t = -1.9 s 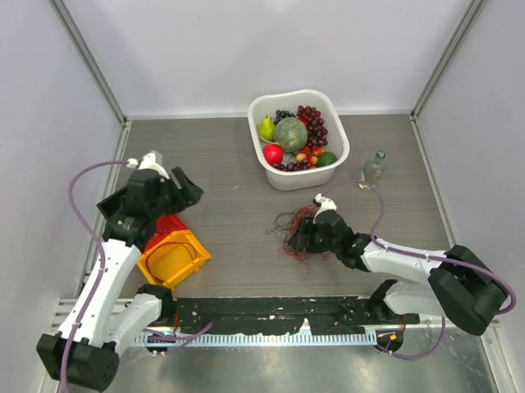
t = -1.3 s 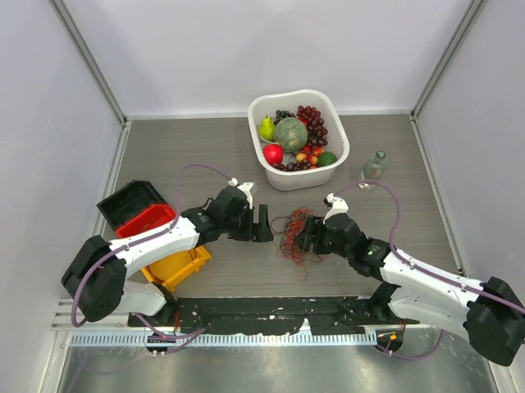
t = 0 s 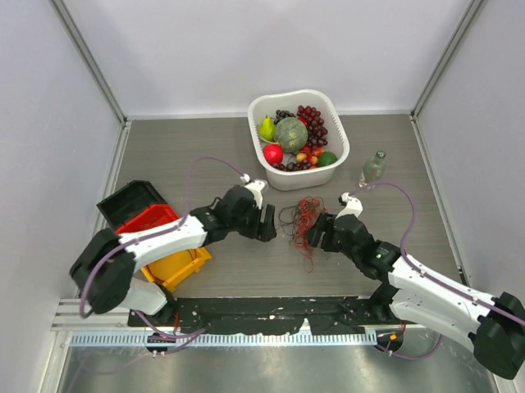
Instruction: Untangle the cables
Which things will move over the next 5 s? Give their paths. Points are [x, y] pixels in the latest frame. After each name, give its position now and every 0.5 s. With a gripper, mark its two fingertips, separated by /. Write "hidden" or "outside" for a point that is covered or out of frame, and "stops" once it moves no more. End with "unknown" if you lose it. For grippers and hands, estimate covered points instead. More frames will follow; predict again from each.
thin black cable: [292, 220] [293, 220] [293, 218] [262, 193] [228, 170] [229, 170] [223, 161] [214, 158] [177, 150] [195, 156] [219, 164]
red cable: [306, 224] [306, 224] [306, 221] [303, 226] [302, 236] [301, 236] [307, 235] [320, 230] [334, 222] [335, 227] [318, 202]
thin red cable: [308, 230] [309, 230] [309, 227] [310, 229] [313, 236] [312, 236] [315, 235] [323, 230] [338, 222] [337, 229] [329, 201]
dark brown cable: [298, 221] [299, 221] [300, 219] [300, 225] [301, 237] [301, 240] [308, 240] [322, 238] [339, 230] [342, 232] [338, 194]
robot's left gripper: [258, 227]/[276, 233] [277, 229]/[286, 232] [283, 221]/[283, 221] [237, 170]/[238, 170] [197, 144]/[198, 144] [186, 138]/[187, 138] [154, 103]/[154, 103] [141, 101]/[142, 101] [51, 90]/[52, 90] [113, 102]/[113, 102] [89, 112]/[89, 112]
robot's right gripper: [306, 233]/[323, 236] [303, 239]/[320, 241] [303, 239]/[322, 242] [321, 225]/[340, 234] [337, 227]/[355, 237] [302, 215]/[324, 215] [303, 223]/[326, 226] [337, 222]/[360, 232] [348, 209]/[371, 220] [304, 205]/[325, 201] [306, 199]/[308, 199]

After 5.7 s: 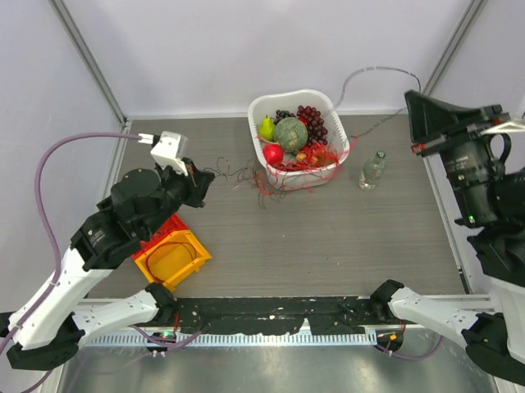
thin black cable: [254, 176] [223, 162] [205, 155] [222, 179] [251, 217] [266, 247] [265, 262] [263, 273] [260, 270] [259, 266] [258, 265]
red cable: [295, 168] [340, 210] [346, 225] [333, 233] [323, 239] [319, 248] [319, 250] [318, 251] [321, 246] [324, 240] [324, 238]
thin red cable: [318, 162] [345, 211] [347, 226] [337, 233] [328, 239] [324, 247] [323, 248] [323, 249] [327, 243] [332, 237] [333, 234]
dark brown cable: [332, 143] [346, 192] [333, 218] [323, 231] [316, 241] [308, 247] [309, 249] [311, 250] [318, 245] [326, 240] [327, 238]
robot's left gripper: [212, 172]/[213, 172] [184, 137]/[184, 137] [148, 139]/[148, 139] [164, 147]/[165, 147] [242, 208]/[242, 209] [254, 227]/[254, 227] [258, 237]/[263, 241] [260, 242]/[265, 246] [259, 244]/[259, 244] [255, 232]/[256, 232] [247, 224]/[247, 224]
robot's right gripper: [403, 90]/[403, 90] [370, 154]/[370, 154] [392, 171]/[392, 171] [397, 123]/[397, 123] [292, 203]/[292, 203] [267, 233]/[267, 233] [266, 247]/[266, 247] [263, 248]/[263, 248] [267, 245]/[273, 240] [284, 256]/[298, 249] [290, 258]/[305, 254]

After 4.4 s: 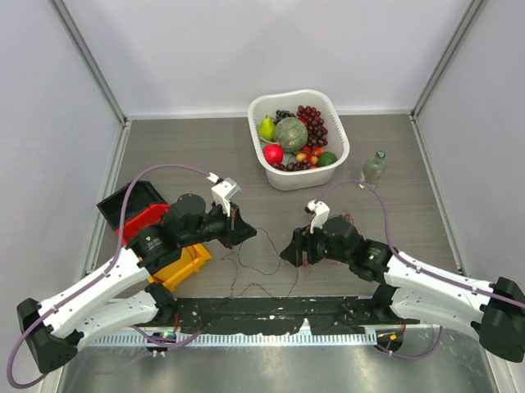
thin black cable: [259, 266] [258, 265] [257, 264] [245, 258] [241, 260] [255, 268] [261, 273] [258, 276] [235, 235] [189, 192] [155, 170]
red cable: [324, 241] [324, 238] [323, 235] [330, 231] [341, 227] stops
thin red cable: [331, 237] [332, 235] [333, 232] [338, 229] [345, 225] stops
dark brown cable: [326, 240] [327, 238] [328, 237] [329, 239] [337, 238] [343, 237] stops
robot's left gripper: [256, 231]/[256, 231] [248, 225]/[248, 225] [246, 225]/[246, 226] [233, 217]/[234, 217] [228, 225]/[228, 225] [249, 260]/[255, 263] [266, 263]/[288, 279] [279, 270]/[282, 272] [244, 213]/[244, 213] [171, 152]/[171, 152] [160, 151]/[160, 151]
robot's right gripper: [282, 253]/[297, 246] [290, 258]/[304, 254] [285, 255]/[298, 249] [313, 245]/[314, 245] [356, 237]/[356, 237] [350, 233]/[350, 233] [345, 234]/[345, 234] stops

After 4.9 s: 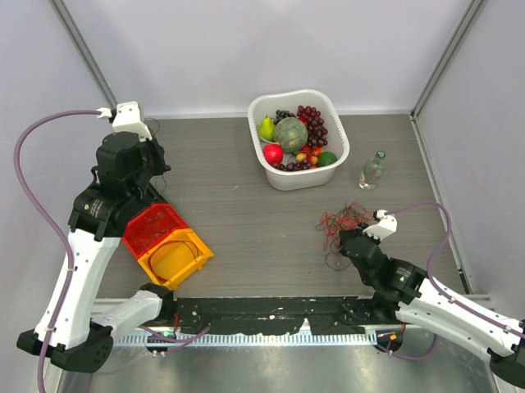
thin black cable: [156, 164] [154, 183] [151, 203] [150, 220] [152, 225] stops
robot's left gripper: [161, 147]/[161, 147] [151, 162]/[151, 162] [154, 205]/[154, 205] [157, 216]/[157, 215] [155, 227]/[155, 227] [149, 228]/[154, 211] [145, 232]/[163, 208] [159, 233]/[168, 219] [162, 236]/[166, 229] [161, 230]/[161, 229] [156, 209]/[156, 209]

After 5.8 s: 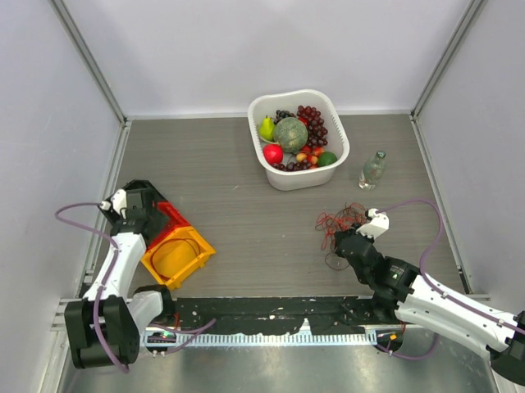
red cable: [340, 225] [338, 225] [336, 224] [336, 224] [336, 224] [336, 224] [347, 223] [340, 227] [329, 234] [315, 242] [310, 246]
thin red cable: [345, 223] [343, 223] [341, 223] [341, 223] [341, 223] [341, 223] [352, 225] [347, 232] [335, 238] [320, 245] [314, 248]
dark brown cable: [343, 237] [342, 236] [340, 236] [340, 236] [340, 236] [340, 236] [345, 239] [340, 241] [330, 244] [318, 247] [315, 249]
robot's left gripper: [154, 230]/[161, 220] [123, 215]/[142, 194] [125, 210]/[138, 199] [137, 203]/[137, 203] [140, 204]/[140, 203] [152, 234]/[156, 227] [141, 215]/[156, 195] [247, 218]/[263, 220] [297, 220]/[309, 234] [298, 211]/[303, 231] [308, 231]/[307, 238]
robot's right gripper: [337, 234]/[337, 235] [335, 234]/[335, 234] [333, 230]/[333, 230] [334, 229]/[334, 229] [333, 229]/[333, 229] [332, 230]/[332, 230] [365, 220]/[365, 220] [335, 234]/[336, 234] [324, 231]/[324, 231] [307, 242]/[307, 242] [305, 246]/[305, 246]

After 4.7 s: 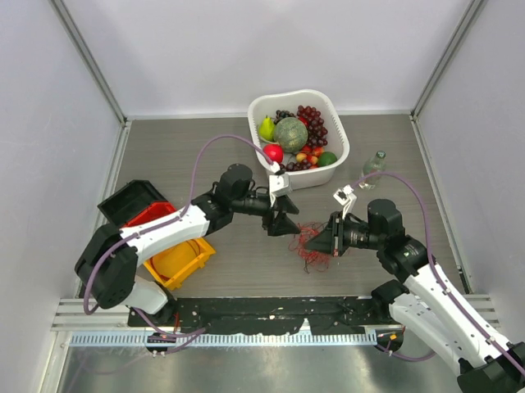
red cable: [311, 245] [308, 245] [295, 214] [283, 212] [270, 177] [265, 169] [277, 176] [256, 218] [254, 235] [256, 240] [256, 242]
thin red cable: [315, 247] [314, 248] [305, 227] [289, 227] [321, 214] [343, 219] [350, 229] [349, 228] [349, 223] stops
dark brown cable: [315, 248] [315, 249] [307, 246] [293, 254] [311, 232] [321, 220] stops
robot's left gripper: [299, 214]/[301, 232] [309, 231]/[309, 231] [293, 191]/[293, 191] [295, 176]/[296, 177] [261, 125]/[261, 125] [219, 97]/[220, 98] [257, 150]/[257, 150] [248, 172]/[248, 172] [253, 206]/[253, 206] [250, 225]/[266, 229] [235, 227]/[263, 229]
robot's right gripper: [305, 245]/[305, 245] [305, 244]/[305, 244] [312, 226]/[326, 227] [291, 223]/[303, 227] [338, 222]/[340, 224] [368, 214]/[375, 220] [344, 208]/[358, 214] [313, 233]/[316, 234] [341, 230]/[344, 232] stops

